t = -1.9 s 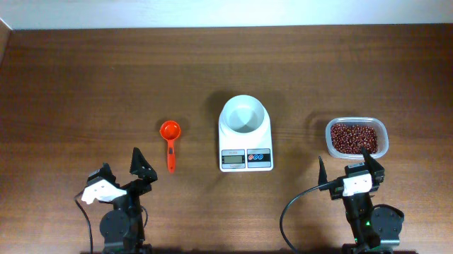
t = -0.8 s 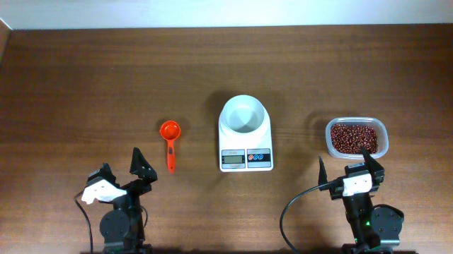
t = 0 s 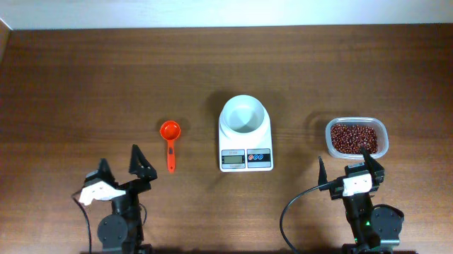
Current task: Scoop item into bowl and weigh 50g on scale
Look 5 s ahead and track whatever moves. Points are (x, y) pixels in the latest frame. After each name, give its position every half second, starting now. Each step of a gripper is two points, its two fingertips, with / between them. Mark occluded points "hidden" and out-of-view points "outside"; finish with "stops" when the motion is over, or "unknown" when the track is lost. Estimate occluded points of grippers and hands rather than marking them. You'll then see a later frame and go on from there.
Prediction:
robot's left gripper: (103, 160)/(133, 146) (91, 159)/(130, 144) (104, 117)/(143, 102) (137, 128)/(173, 119) (161, 145)/(195, 143) (166, 161)/(184, 159) (164, 162)/(178, 159) (169, 160)/(178, 158) (163, 153)/(184, 149) (167, 147)/(180, 144) (168, 146)/(179, 144)

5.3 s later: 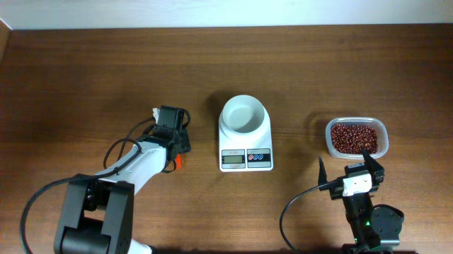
red measuring scoop: (174, 137) (171, 119) (177, 86) (218, 96) (252, 89) (253, 89) (254, 90) (269, 89) (311, 101) (360, 135) (364, 140)
robot's left gripper: (170, 143)/(178, 141) (168, 125)/(173, 123) (176, 91)/(181, 89) (218, 104)/(221, 100) (254, 98)/(256, 93) (253, 95)/(254, 90) (259, 100)/(261, 95) (256, 114)/(269, 86) (225, 95)/(251, 80) (215, 96)/(247, 90) (214, 96)/(246, 91)
robot's right gripper: (321, 158)/(360, 148) (321, 158)/(360, 148) (321, 158)/(360, 148) (315, 157)/(353, 142) (298, 122)/(321, 105) (269, 115)/(278, 113) (255, 110)/(262, 109) (260, 106)/(260, 106) (337, 111)/(337, 111) (363, 141)/(363, 141) (364, 147)/(364, 147)

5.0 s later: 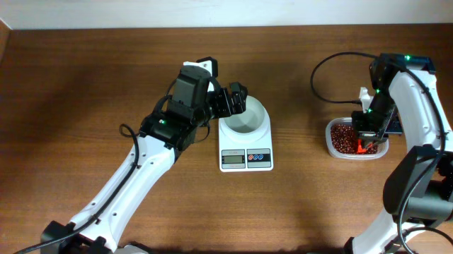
robot's left gripper: (214, 96)/(246, 91) (214, 96)/(246, 91) (222, 116)/(222, 116) (255, 150)/(255, 150) (258, 151)/(258, 151) (251, 156)/(251, 156) stops
robot's right gripper: (364, 147)/(364, 147) (350, 144)/(379, 144) (375, 87)/(413, 90) (372, 86)/(418, 91) stops

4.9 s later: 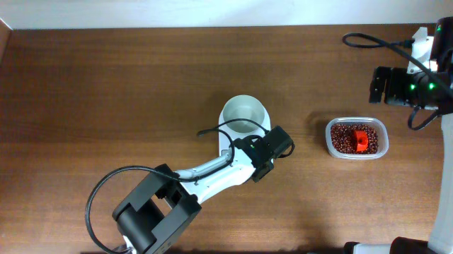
robot's left gripper: (252, 158)/(252, 158) (252, 158)/(252, 158) (252, 157)/(252, 157) (248, 133)/(248, 133) (255, 148)/(255, 148) (253, 155)/(253, 155) (253, 157)/(253, 157) (253, 156)/(253, 156) (252, 157)/(252, 157) (252, 158)/(252, 158) (256, 139)/(256, 139)

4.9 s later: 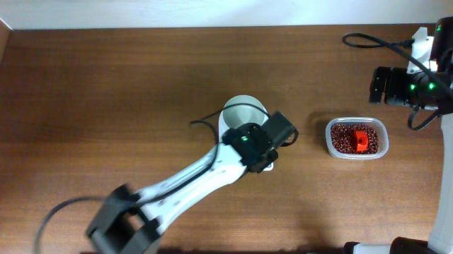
robot's left gripper: (256, 148)/(256, 148) (168, 73)/(168, 73) (88, 98)/(88, 98) (96, 101)/(96, 101) (167, 121)/(167, 121) (220, 156)/(220, 156) (217, 163)/(224, 165) (215, 161)/(236, 171) (211, 159)/(240, 173) stops
robot's right gripper: (372, 86)/(418, 91) (372, 86)/(418, 91) (372, 86)/(418, 91) (372, 86)/(418, 91) (372, 86)/(418, 91) (372, 86)/(418, 91) (373, 85)/(418, 89) (364, 87)/(407, 91) (349, 137)/(372, 141) (358, 140)/(364, 140) (369, 139)/(370, 139)

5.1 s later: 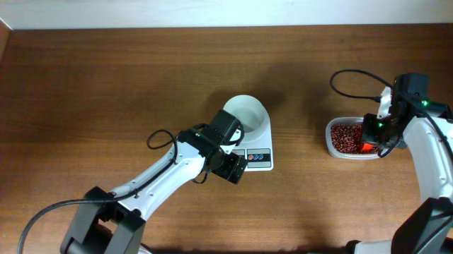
red measuring scoop: (368, 140) (371, 140) (368, 139) (370, 139) (370, 140) (365, 141) (367, 140) (369, 138) (372, 138) (376, 132) (381, 125)
robot's right gripper: (369, 138)/(369, 138) (374, 139)/(374, 139) (367, 138)/(367, 138) (375, 139)/(375, 139) (371, 141)/(371, 141) (364, 141)/(364, 141) (369, 141)/(369, 141) (376, 141)/(376, 141) (383, 142)/(383, 142) (383, 138)/(383, 138) (386, 132)/(386, 132)

